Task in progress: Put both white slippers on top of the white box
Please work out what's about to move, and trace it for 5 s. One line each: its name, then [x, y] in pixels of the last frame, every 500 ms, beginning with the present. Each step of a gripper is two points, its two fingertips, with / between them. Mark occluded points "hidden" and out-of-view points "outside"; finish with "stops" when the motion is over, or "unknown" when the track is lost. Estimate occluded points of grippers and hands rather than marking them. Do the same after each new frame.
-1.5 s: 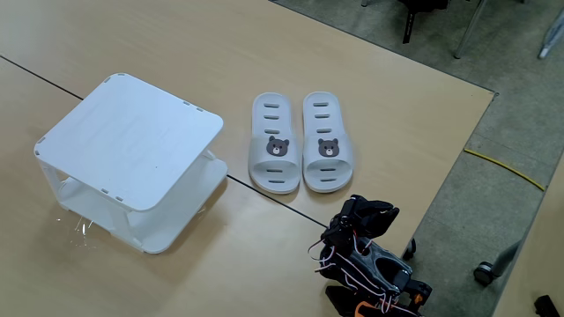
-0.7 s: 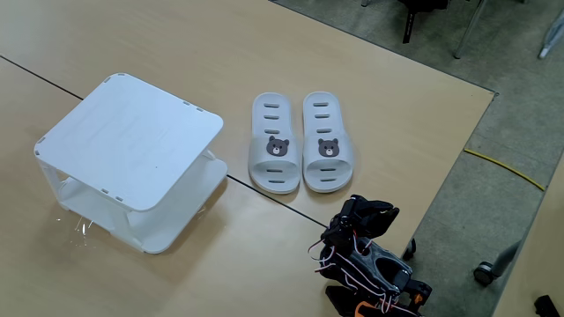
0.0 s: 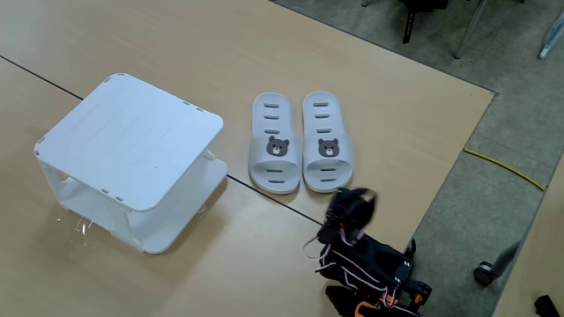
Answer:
white slipper with bear face: [275, 144] [275, 144] [275, 144] [275, 144] [275, 144] [275, 139] [275, 134] [275, 129] [280, 54] [288, 41] [213, 85]
black robot gripper: [375, 195]/[368, 189] [325, 191]/[321, 191] [274, 187]/[275, 193] [285, 173]/[284, 180] [279, 160]/[274, 175] [277, 145]/[273, 160] [277, 130]/[274, 142] [277, 115]/[275, 124] [287, 42]/[285, 53] [293, 31]/[292, 44] [221, 71]/[222, 83]

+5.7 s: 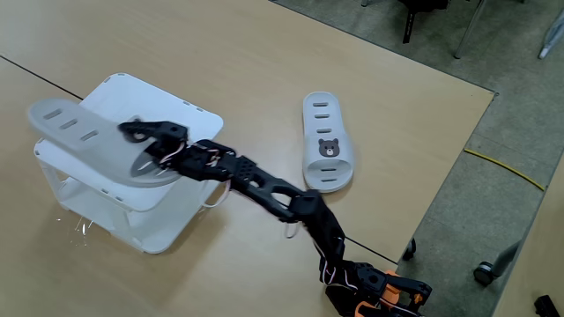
white slipper with bear face: [107, 145] [107, 150] [108, 156] stops
black robot gripper: [119, 127]/[125, 137] [117, 131]/[126, 148] [115, 135]/[126, 158] [147, 137]/[154, 158] [187, 138]/[188, 156] [227, 140]/[223, 153] [230, 181]/[229, 188] [280, 171]/[279, 177] [315, 167]/[314, 174] [319, 157]/[316, 167] [327, 136]/[323, 154]

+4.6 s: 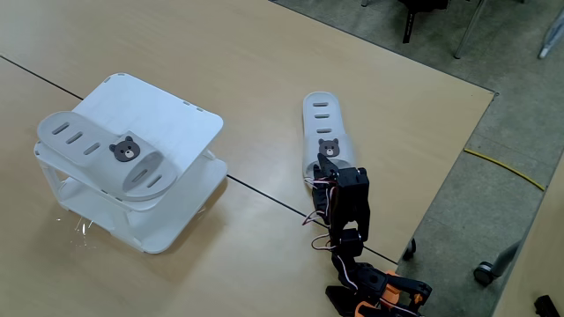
white slipper with bear face: [327, 143] [327, 143] [326, 140] [326, 126] [332, 79] [341, 47] [315, 45] [251, 64] [201, 92] [167, 103] [154, 105]
black robot gripper: [318, 154]/[316, 166] [329, 131]/[324, 151] [327, 126]/[324, 141] [327, 108]/[325, 120] [333, 59]/[331, 69] [342, 29]/[340, 40] [317, 33]/[317, 45] [254, 53]/[258, 65] [208, 77]/[213, 87] [169, 85]/[177, 95] [152, 89]/[160, 99]

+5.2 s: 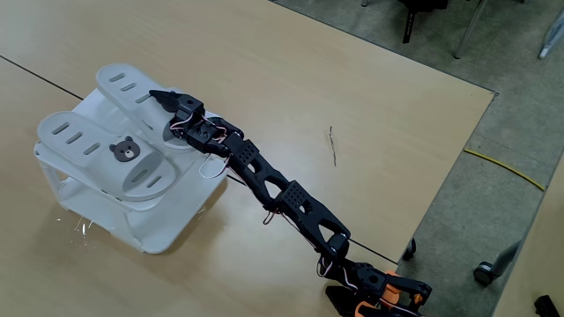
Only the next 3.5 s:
white slipper with bear face: [152, 107] [155, 115] stops
black robot gripper: [150, 92]/[158, 102] [147, 95]/[160, 121] [145, 103]/[159, 129] [182, 109]/[189, 138] [222, 115]/[220, 143] [277, 125]/[269, 137] [346, 158]/[337, 156] [383, 196]/[376, 193]

